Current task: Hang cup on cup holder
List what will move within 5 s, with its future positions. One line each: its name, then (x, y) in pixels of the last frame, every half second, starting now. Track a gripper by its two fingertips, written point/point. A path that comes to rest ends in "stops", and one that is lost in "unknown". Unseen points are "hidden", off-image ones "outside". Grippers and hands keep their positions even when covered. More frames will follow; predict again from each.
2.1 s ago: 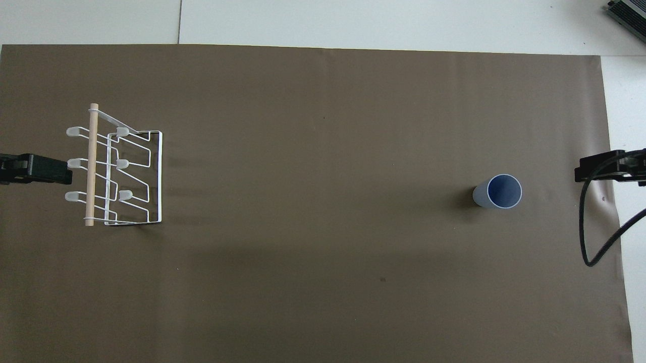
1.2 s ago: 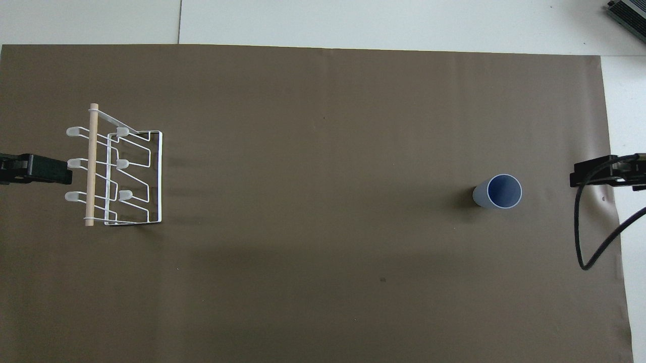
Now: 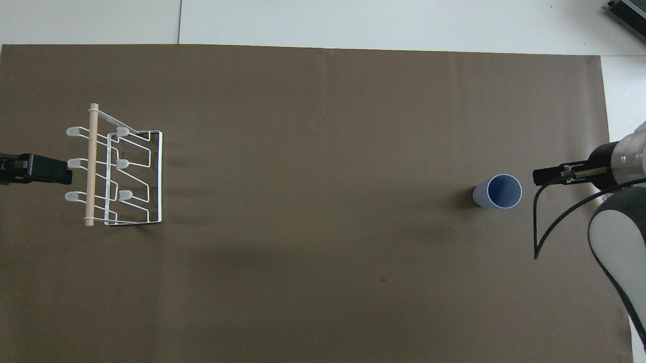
light blue plastic cup: (498, 192) (498, 192) (498, 192) (498, 192) (492, 181) (483, 156) (454, 158) (416, 165) (382, 163) (338, 162) (322, 165)
robot's left gripper: (65, 176)/(6, 176) (65, 176)/(6, 176) (65, 176)/(6, 177) (65, 176)/(6, 177) (65, 176)/(6, 177) (65, 176)/(6, 177) (65, 176)/(6, 177) (76, 174)/(21, 179) (125, 172)/(96, 201) (197, 151)/(187, 200) (257, 158)/(257, 212)
robot's right gripper: (583, 171)/(536, 177) (550, 173)/(513, 184) (535, 178)/(501, 189) (522, 184)/(505, 189) (507, 181)/(505, 181) (505, 156)/(503, 156) (471, 161)/(471, 161) (433, 174)/(433, 173) (396, 169)/(396, 168) (354, 178)/(354, 176) (339, 179)/(339, 178)

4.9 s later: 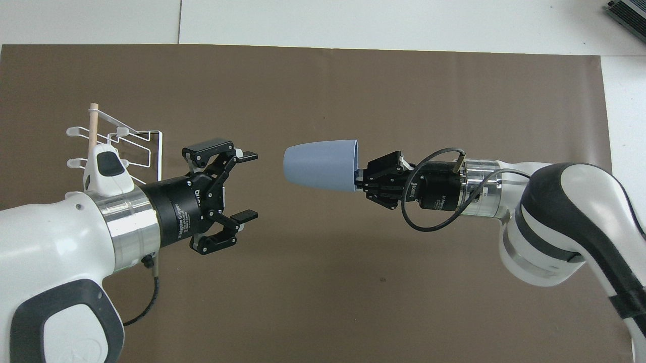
light blue plastic cup: (322, 165) (324, 164) (324, 164) (324, 164) (330, 162) (330, 162) (327, 163) (327, 163) (327, 165) (327, 165) (294, 168)
robot's left gripper: (251, 156)/(251, 209) (282, 162)/(289, 218) (270, 149)/(282, 204) (280, 153)/(287, 203) (289, 154)/(298, 204) (290, 141)/(303, 193) (286, 127)/(301, 182) (296, 136)/(308, 189) (300, 143)/(308, 181) (299, 144)/(308, 182) (273, 142)/(269, 177)
robot's right gripper: (339, 180)/(339, 178) (340, 179)/(340, 177) (340, 179)/(340, 177) (340, 179)/(340, 177) (345, 177)/(345, 175) (348, 174)/(348, 172) (342, 179)/(342, 177) (342, 179)/(342, 177) (343, 180)/(343, 178) (342, 181)/(342, 178) (355, 191)/(349, 169)

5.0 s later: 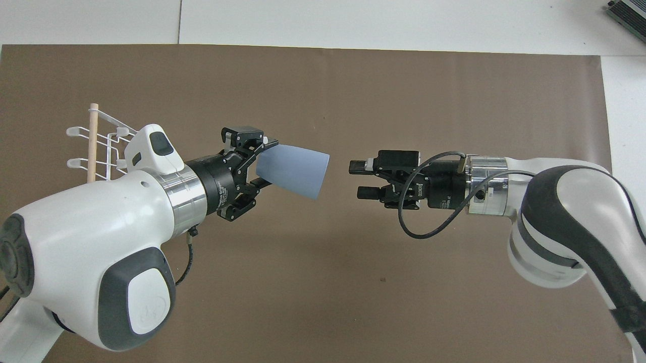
light blue plastic cup: (293, 168) (210, 150) (135, 130) (90, 103) (106, 115) (118, 119) (100, 103) (95, 99) (101, 102) (109, 106) (121, 122)
robot's left gripper: (270, 142)/(266, 176) (194, 118)/(178, 147) (121, 98)/(96, 123) (76, 71)/(48, 94) (96, 86)/(68, 107) (110, 92)/(83, 111) (90, 73)/(63, 92) (85, 69)/(56, 87) (93, 72)/(65, 89) (100, 77)/(71, 92) (115, 96)/(87, 111)
robot's right gripper: (357, 191)/(350, 168) (406, 184)/(383, 168) (477, 170)/(439, 163) (543, 175)/(499, 168) (623, 166)/(572, 154) outside/(621, 152) stops

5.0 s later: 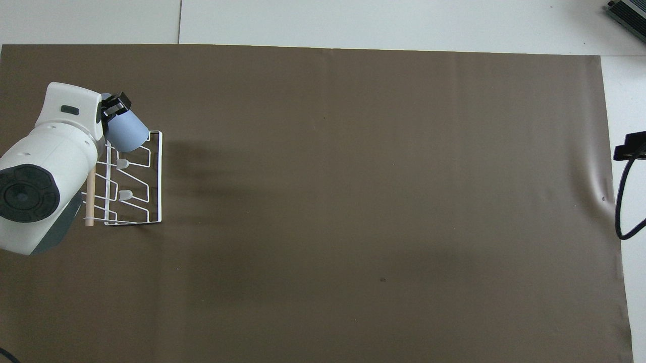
light blue plastic cup: (121, 123) (128, 130) (137, 136) (141, 139) stops
robot's left gripper: (115, 97)/(88, 111) (118, 101)/(90, 115) (118, 101)/(90, 115) (121, 99)/(82, 118) (106, 88)/(65, 110) (107, 93)/(62, 110) (88, 106)/(34, 114) (85, 140)/(27, 144) (98, 149)/(41, 152) (91, 184)/(32, 186) (91, 197)/(33, 199)
robot's right gripper: outside/(620, 154) outside/(620, 154) outside/(619, 155) outside/(619, 155) outside/(614, 159) (642, 183)/(583, 176) (640, 187)/(581, 180) stops

